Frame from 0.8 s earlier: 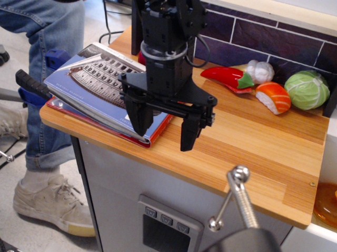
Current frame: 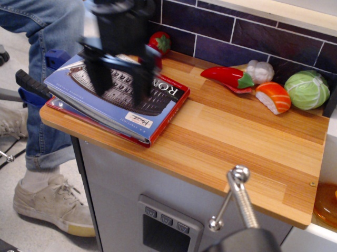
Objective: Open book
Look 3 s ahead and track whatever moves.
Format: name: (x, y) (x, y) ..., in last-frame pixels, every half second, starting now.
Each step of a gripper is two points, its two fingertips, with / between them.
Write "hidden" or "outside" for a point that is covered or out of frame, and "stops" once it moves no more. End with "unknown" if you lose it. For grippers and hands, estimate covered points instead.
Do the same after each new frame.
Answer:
blue and red Rome book: (117, 94) (117, 94) (118, 95) (118, 95) (119, 96) (120, 90) (121, 87)
black robot gripper: (102, 94)/(140, 104) (66, 79)/(98, 89) (46, 71)/(75, 81) (51, 73)/(81, 82) (53, 75)/(85, 82) (60, 58)/(94, 60) (64, 48)/(100, 47)

